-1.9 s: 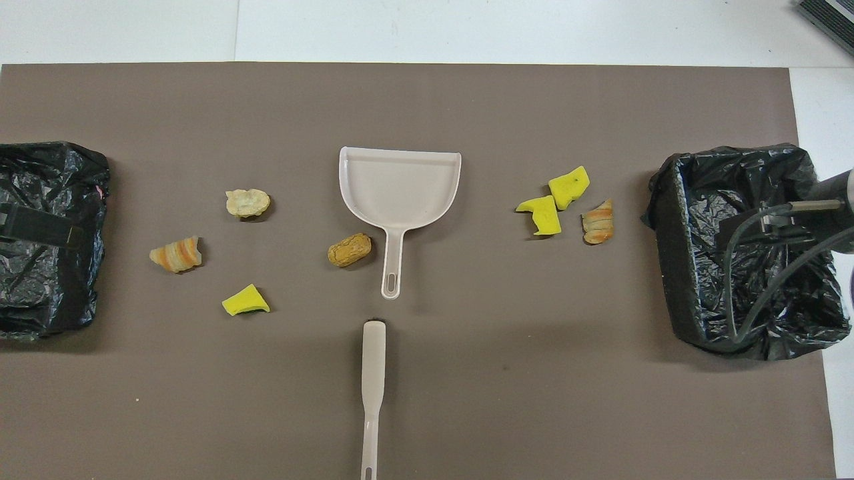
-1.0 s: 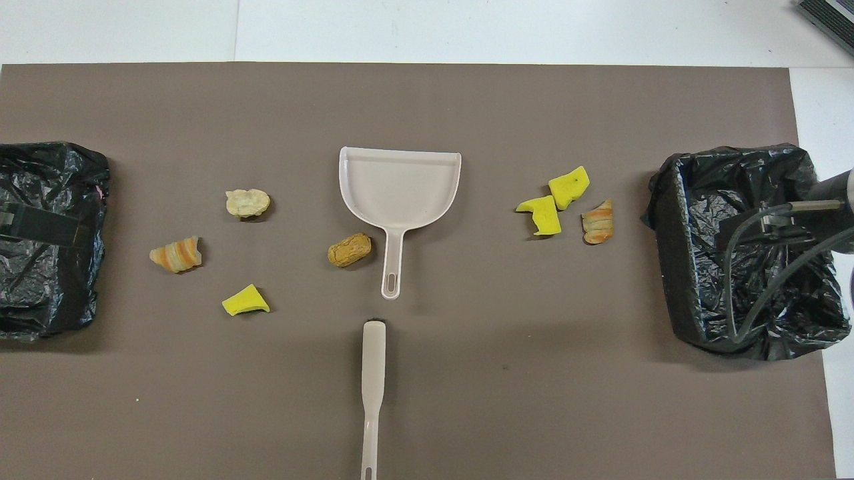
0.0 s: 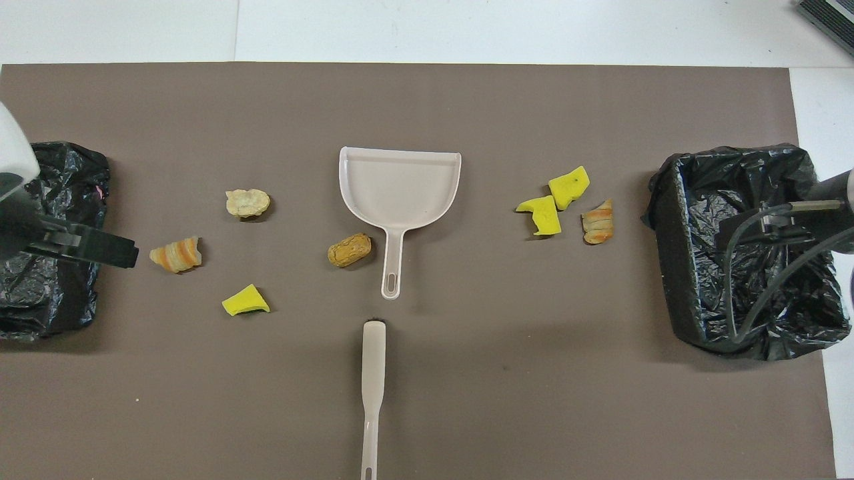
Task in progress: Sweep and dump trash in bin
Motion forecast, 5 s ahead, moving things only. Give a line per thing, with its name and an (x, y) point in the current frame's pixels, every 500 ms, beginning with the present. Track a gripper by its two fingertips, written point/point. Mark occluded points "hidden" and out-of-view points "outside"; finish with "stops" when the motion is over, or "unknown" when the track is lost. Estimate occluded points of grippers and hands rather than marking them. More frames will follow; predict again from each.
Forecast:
beige hand brush: (372, 397) (372, 397) (372, 397) (372, 397) (372, 397) (372, 397) (379, 396) (363, 397) (257, 349) (166, 288) (120, 263)
robot's left gripper: (124, 254)/(46, 239) (238, 315)/(164, 304) (336, 363)/(273, 355) (380, 419)/(324, 408) (389, 447)/(338, 436) (389, 447)/(354, 440) (381, 441)/(366, 439) (358, 445)/(342, 443) (272, 395)/(255, 396) (169, 330)/(152, 330) (110, 302)/(94, 301)
robot's right gripper: (789, 242)/(719, 242) (789, 242)/(719, 242) (796, 245)/(726, 244) (798, 246)/(728, 244) (703, 261)/(640, 267) (652, 261)/(590, 272) (631, 252)/(570, 259) (511, 234)/(453, 238) (475, 233)/(421, 234) (425, 262)/(373, 258) (423, 265)/(378, 263)

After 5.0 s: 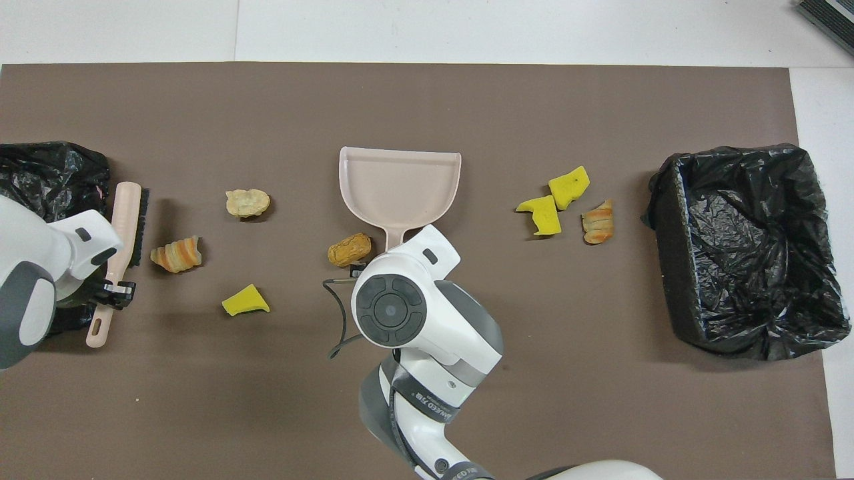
beige dustpan: (399, 200) (398, 201) (404, 198) (412, 172) (439, 163) (453, 225) (438, 247) (431, 252) (427, 254) (419, 259) (414, 260)
beige hand brush: (117, 261) (167, 277) (205, 295) (190, 269) (184, 224) (192, 216) (204, 257) (213, 268) (188, 299) (206, 310) (282, 306)
striped croissant piece: (177, 255) (216, 252) (259, 267) (263, 268) (263, 268) (263, 268) (263, 268) (264, 272) (264, 272) (268, 271) (311, 266)
pale bread piece: (247, 203) (247, 203) (247, 203) (247, 203) (247, 203) (252, 204) (270, 227) (280, 233) (280, 233) (283, 232) (308, 221)
yellow and green sponge piece: (246, 301) (246, 301) (249, 304) (252, 307) (252, 307) (252, 307) (252, 307) (252, 307) (252, 307) (257, 307) (301, 310)
robot's left gripper: (109, 302)/(93, 301) (148, 317)/(133, 314) (198, 338)/(184, 333) (177, 315)/(160, 310) (169, 266)/(154, 259) (167, 249)/(156, 240) (177, 292)/(166, 283) (200, 306)/(185, 300) (192, 341)/(175, 341) (229, 340)/(214, 342) (299, 345)/(285, 345)
robot's right gripper: (423, 265)/(379, 263) (418, 263)/(385, 262) (410, 263)/(393, 262) (435, 231)/(418, 234) (490, 215)/(475, 226) (527, 233)/(521, 249) (510, 231)/(510, 249) (501, 227)/(503, 244) (500, 227)/(502, 244) (492, 233)/(495, 249) (487, 237)/(489, 253)

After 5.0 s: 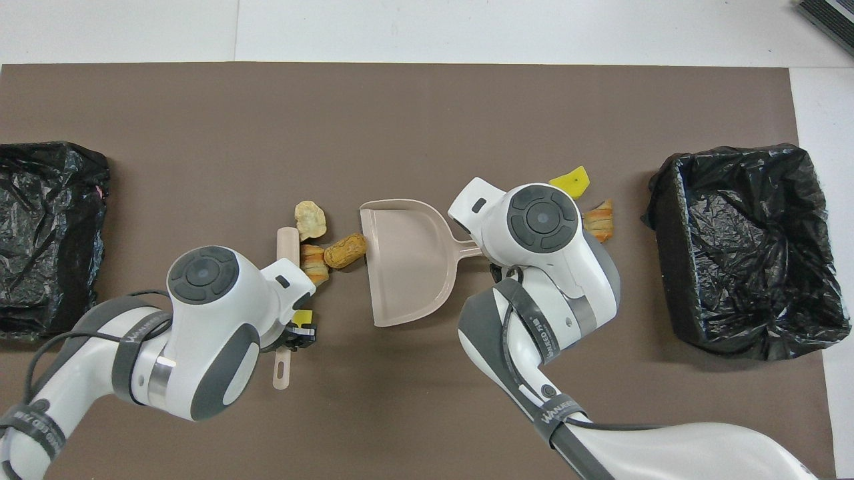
beige hand brush: (286, 305) (343, 319) (377, 317) (322, 386) (321, 375) (325, 360) (358, 321) (385, 319) (379, 308) (288, 248) (272, 249)
striped croissant piece: (314, 265) (388, 288) (401, 289) (399, 288) (400, 286) (401, 286) (407, 292) (417, 293) stops
pale bread piece: (310, 220) (323, 237) stops
yellow and green sponge piece: (303, 311) hidden hidden hidden (320, 325) (325, 318) (366, 270) (397, 263) (402, 261) stops
brown nugget-shaped bread: (346, 251) (419, 248) (419, 253) (422, 251) (424, 250) (425, 250) (427, 255) (434, 260) (436, 261) stops
robot's left gripper: (304, 346)/(290, 346) (366, 354)/(351, 352) (374, 375)/(359, 377) (335, 420)/(320, 427) (341, 412)/(328, 421) (361, 362)/(349, 371) (380, 353)/(367, 359) (414, 347)/(399, 351) (371, 328)/(356, 330) (276, 284)/(261, 282) (254, 295)/(240, 289)
robot's right gripper: (486, 238)/(488, 254) (484, 240)/(486, 256) (485, 240)/(487, 256) (488, 237)/(490, 253) (491, 239)/(491, 256) (490, 238)/(493, 254) (491, 237)/(494, 253) (491, 237)/(494, 253) (493, 236)/(496, 253) (504, 238)/(506, 255) (499, 248)/(499, 265)

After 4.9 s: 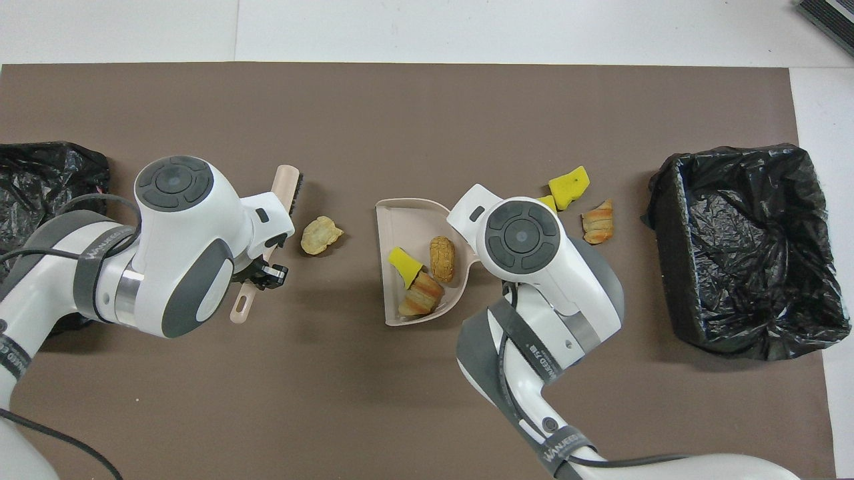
beige dustpan: (427, 260) (426, 264) (425, 263) (423, 261) (425, 256) (428, 250) (443, 240) (490, 223) (612, 218) (701, 225) (809, 249)
beige hand brush: (268, 241) (286, 272) (305, 282) (340, 301) (346, 303) (335, 300) (329, 308) (327, 334) (349, 387) (364, 413) (369, 413)
striped croissant piece: (420, 296) (415, 300) (416, 299) (418, 297) (421, 293) (424, 286) (438, 277) (484, 263) (606, 260) (695, 268) (805, 289)
pale bread piece: (320, 236) (335, 243) (354, 248) (385, 257) (393, 262) (393, 260) (408, 251) (452, 236) (571, 232) (658, 240) (764, 262)
yellow and green sponge piece: (404, 265) (402, 268) (405, 267) (414, 264) (419, 260) (422, 253) (435, 243) (480, 228) (601, 224) (689, 231) (798, 253)
brown nugget-shaped bread: (442, 259) (439, 265) (439, 264) (440, 261) (445, 257) (450, 250) (464, 239) (510, 224) (633, 218) (721, 224) (834, 246)
robot's left gripper: (255, 290)/(241, 285) (275, 311)/(263, 305) (337, 349)/(324, 342) (363, 353)/(349, 348) (342, 340)/(328, 337) (333, 337)/(318, 334) (322, 352)/(306, 350) (335, 393)/(320, 393) (372, 458)/(357, 458) (374, 462)/(359, 462) (379, 462)/(364, 462)
robot's right gripper: (499, 246)/(500, 264) (500, 251)/(501, 268) (495, 250)/(496, 266) (494, 249)/(495, 266) (498, 243)/(499, 259) (507, 237)/(507, 254) (534, 217)/(535, 234) (616, 197)/(617, 215) (729, 192)/(731, 211) outside outside

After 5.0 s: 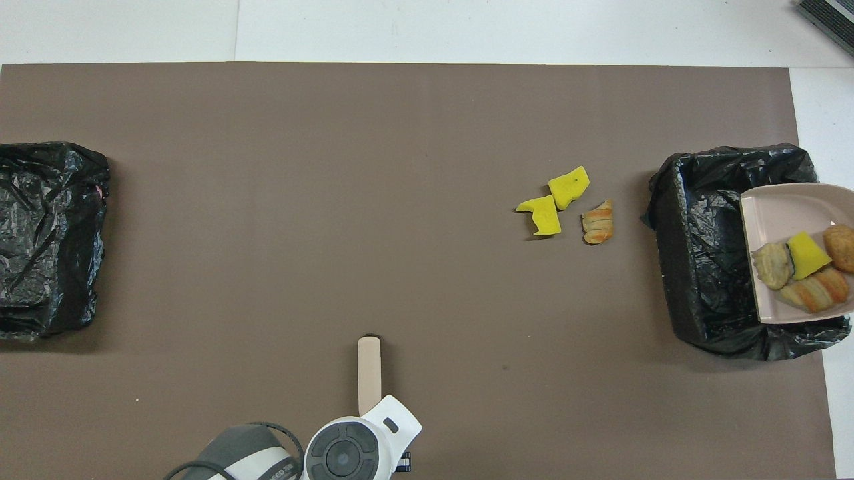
beige dustpan: (818, 251) (849, 248) (839, 254) (811, 250) (739, 230) (624, 192) (570, 177) (494, 177) (399, 182) (373, 190) (372, 191)
striped croissant piece: (814, 291) (785, 284) (730, 300) (722, 303) (722, 303) hidden hidden (722, 303) stops
pale bread piece: (773, 264) (706, 281) (705, 281) (705, 281) hidden hidden hidden (705, 281) stops
yellow and green sponge piece: (807, 255) (758, 252) (742, 253) (739, 253) hidden hidden hidden (739, 253) stops
brown nugget-shaped bread: (843, 248) (797, 237) (742, 208) (729, 203) hidden hidden hidden (729, 203) stops
robot's left gripper: (379, 462)/(364, 462) (381, 463)/(364, 463) (396, 441)/(344, 442) (376, 351)/(320, 345) (280, 274)/(213, 269) (165, 249)/(84, 245) (144, 228)/(63, 223) (125, 233)/(42, 228) stops
robot's right gripper: outside outside outside outside outside (722, 222)/(714, 240) (580, 234)/(564, 245) (469, 259)/(451, 264) (379, 259)/(362, 258) (376, 253)/(351, 251) (398, 269)/(346, 265)

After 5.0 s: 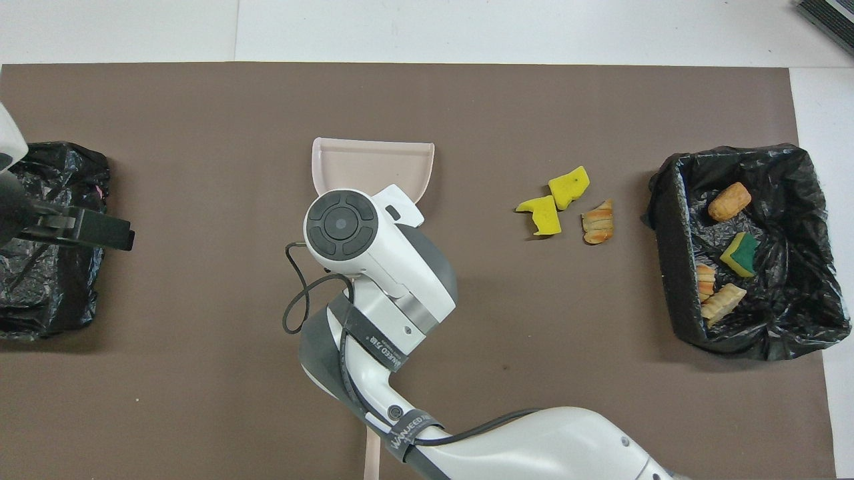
beige dustpan: (372, 191) (372, 191) (372, 191) (372, 191) (372, 191) (372, 191) (372, 191) (377, 189) (379, 187) (372, 202) (372, 233)
beige hand brush: (375, 412) hidden (375, 412) (375, 412) (375, 412) (381, 414) hidden hidden hidden (619, 289) (641, 256)
robot's left gripper: (124, 238)/(43, 230) (132, 223)/(52, 214) (230, 206)/(161, 189) (347, 211)/(292, 196) (375, 243)/(327, 229) (385, 243)/(336, 234) (393, 248)/(345, 241) (377, 244)/(359, 242) (354, 249)/(337, 243) (317, 260)/(305, 247) (310, 271)/(302, 256)
robot's right gripper: (398, 272)/(347, 267) (391, 358)/(338, 354) (401, 442)/(351, 437) (400, 464)/(359, 458) (391, 460)/(363, 456) (382, 459)/(368, 457) (418, 460)/(403, 457) (506, 420)/(490, 418) (603, 350)/(587, 349) (669, 298)/(654, 299) (649, 287)/(635, 289)

